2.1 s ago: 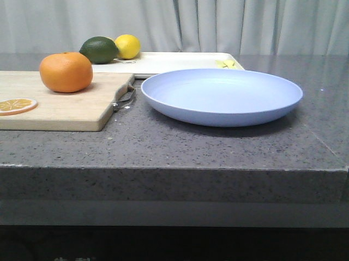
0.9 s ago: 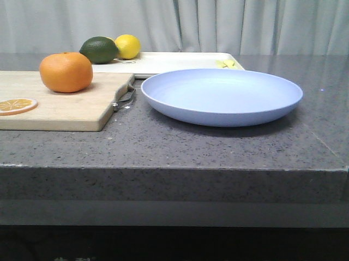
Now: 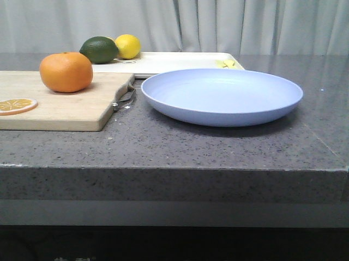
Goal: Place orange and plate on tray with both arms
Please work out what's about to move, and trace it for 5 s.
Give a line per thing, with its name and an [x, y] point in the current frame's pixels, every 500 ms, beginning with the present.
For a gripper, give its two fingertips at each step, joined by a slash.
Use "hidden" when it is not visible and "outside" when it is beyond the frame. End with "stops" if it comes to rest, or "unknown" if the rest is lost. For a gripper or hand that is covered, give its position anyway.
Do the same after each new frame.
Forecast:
orange: [66, 72] [66, 72] [66, 72] [66, 72] [66, 72] [66, 72] [64, 72] [66, 64] [96, 63] [144, 71] [192, 80]
left gripper: outside outside outside outside [30, 20]/[81, 25] [42, 54]/[92, 62] [45, 72]/[96, 84] [46, 68]/[98, 81] [75, 59]/[128, 70] [123, 52]/[175, 62] [171, 45]/[222, 54]

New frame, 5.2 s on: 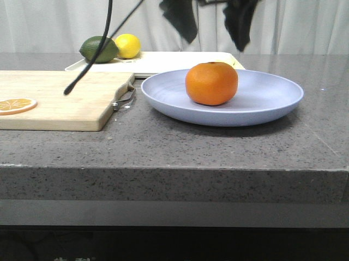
orange: [212, 83] [212, 83] [212, 83] [212, 83] [212, 83] [212, 83] [212, 83] [211, 83] [207, 82] [181, 57] [149, 32]
light blue plate: [222, 97] [222, 97] [222, 97] [222, 97] [222, 97] [222, 97] [222, 97] [221, 97] [217, 95] [199, 66] [174, 38]
right gripper: outside outside outside outside outside outside outside [267, 88]/[299, 89] [275, 94]/[288, 89] [256, 57]/[267, 51] [223, 36]/[232, 34]

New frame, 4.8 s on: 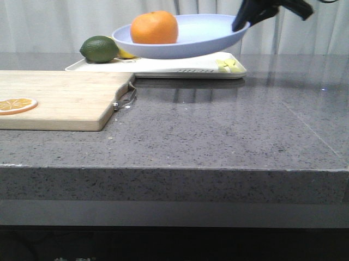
orange: [154, 30] [141, 34] [142, 50] [142, 54] stops
light blue plate: [181, 36] [165, 40] [164, 55] [164, 59] stops
right gripper: [234, 30]/[244, 28] [208, 43]/[215, 44] [205, 54]/[211, 58] [209, 46]/[223, 53] [239, 18]/[256, 7] outside outside outside outside outside outside

